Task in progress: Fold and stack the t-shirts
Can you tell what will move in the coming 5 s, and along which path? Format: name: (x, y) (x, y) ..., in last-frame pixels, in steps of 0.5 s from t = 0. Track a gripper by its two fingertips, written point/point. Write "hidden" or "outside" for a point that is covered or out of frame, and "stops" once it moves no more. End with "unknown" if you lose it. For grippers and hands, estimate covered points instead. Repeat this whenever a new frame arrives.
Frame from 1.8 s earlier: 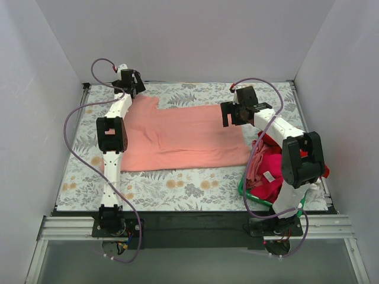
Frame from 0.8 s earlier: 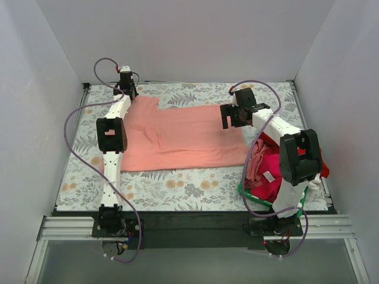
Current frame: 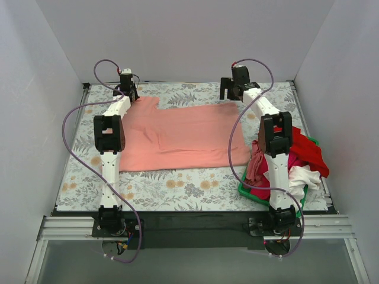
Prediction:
salmon pink t-shirt: (175, 136) (175, 136) (175, 136) (175, 136) (175, 137) (175, 139) (175, 143) (175, 145) stops
robot's left gripper: (132, 97)/(133, 97) (132, 98)/(133, 98) (132, 99)/(133, 99) (132, 104)/(133, 104) (130, 105)/(131, 105) (127, 109)/(128, 108) (119, 108)/(120, 108) (117, 113)/(118, 112) (117, 123)/(118, 122) (108, 146)/(120, 135) (119, 144)/(131, 133)
robot's right gripper: (222, 98)/(238, 98) (223, 102)/(236, 102) (230, 102)/(231, 102) (230, 103)/(230, 103) (231, 104)/(231, 104) (236, 112)/(236, 112) (240, 113)/(240, 113) (241, 112)/(241, 112) (244, 128)/(244, 128) (240, 139)/(252, 137) (226, 136)/(242, 133)

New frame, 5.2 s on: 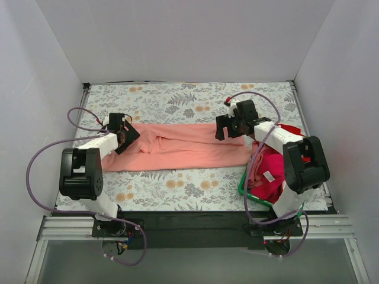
salmon pink t-shirt: (175, 147) (176, 137) (178, 139) stops
robot's left gripper: (125, 148)/(136, 138) (133, 110)/(144, 101) (161, 95)/(172, 85) (179, 94)/(187, 82) (173, 79)/(186, 67) (160, 125)/(173, 113) (159, 187)/(175, 175) (157, 197)/(168, 188) (153, 197)/(164, 189) (153, 199)/(160, 194) (160, 196)/(161, 196)
robot's right gripper: (216, 136)/(231, 133) (207, 148)/(222, 143) (178, 196)/(189, 184) (175, 206)/(184, 193) (178, 182)/(192, 169) (205, 169)/(224, 165) (207, 178)/(224, 174) (204, 188)/(220, 184) (203, 191)/(219, 187) (203, 191)/(217, 188) (201, 190)/(212, 188)

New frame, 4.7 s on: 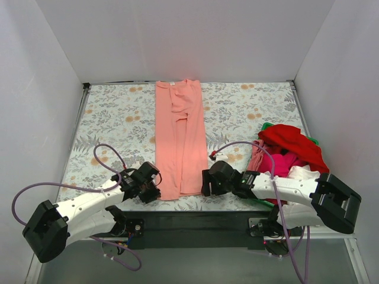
salmon pink t-shirt: (181, 140) (181, 140) (182, 141) (183, 142) (183, 134) (182, 126) (182, 122) stops
robot's left gripper: (156, 198)/(159, 196) (160, 196)/(161, 195) (161, 196)/(161, 196) (162, 198)/(163, 197) (174, 171)/(175, 171) (165, 145)/(166, 144) (161, 128)/(162, 127) (162, 122)/(163, 121) (160, 126)/(165, 122) (154, 129)/(168, 118) (152, 160)/(166, 148)
robot's right gripper: (202, 191)/(215, 188) (201, 190)/(212, 188) (209, 194)/(209, 194) (209, 195)/(209, 195) (202, 166)/(202, 166) (199, 144)/(199, 144) (198, 130)/(198, 130) (199, 123)/(199, 123) (200, 122)/(201, 123) (196, 124)/(211, 125) (200, 148)/(215, 149)

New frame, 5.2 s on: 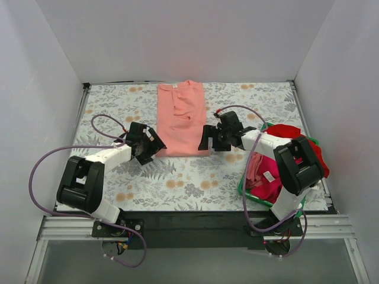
salmon pink t-shirt: (182, 120) (182, 120) (182, 120) (182, 137) (183, 153) (184, 148) (184, 137) (183, 133) (181, 130) (181, 128) (182, 127)
robot's left gripper: (153, 159)/(166, 148) (159, 154)/(161, 153) (160, 155)/(160, 154) (160, 175)/(161, 174) (157, 197)/(158, 196) (157, 175)/(159, 174) (157, 141)/(158, 140) (155, 119)/(156, 118) (155, 111)/(156, 110) (158, 112)/(159, 111) (153, 114)/(166, 104)
robot's right gripper: (199, 148)/(214, 149) (202, 151)/(211, 152) (206, 154)/(208, 154) (207, 173)/(207, 173) (210, 199)/(210, 199) (208, 173)/(208, 173) (209, 138)/(209, 138) (206, 121)/(206, 121) (204, 111)/(204, 111) (205, 109)/(205, 109) (201, 105)/(213, 107)

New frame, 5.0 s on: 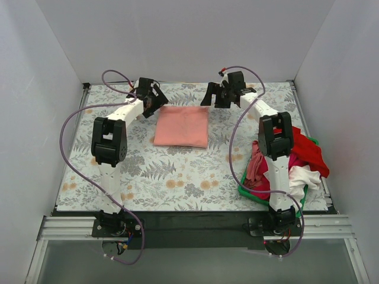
salmon pink t-shirt: (182, 127) (182, 127) (182, 127) (182, 125) (201, 118) (234, 106) (256, 98) (261, 96) (267, 95) stops
robot's left gripper: (153, 113)/(166, 103) (157, 121)/(171, 111) (146, 151)/(160, 138) (144, 155)/(157, 142) (141, 156)/(155, 142) (141, 151)/(155, 137) (138, 138)/(151, 125) (139, 138)/(152, 125) (139, 138)/(153, 125) (141, 138)/(154, 125) (132, 137)/(145, 124)
robot's right gripper: (201, 105)/(214, 107) (200, 113)/(215, 113) (200, 129)/(212, 128) (204, 126)/(204, 126) (219, 115)/(219, 115) (259, 99)/(259, 99) (279, 98)/(279, 98) (284, 95)/(284, 95) (286, 94)/(294, 93) (277, 80)/(297, 78) (247, 117)/(267, 117)

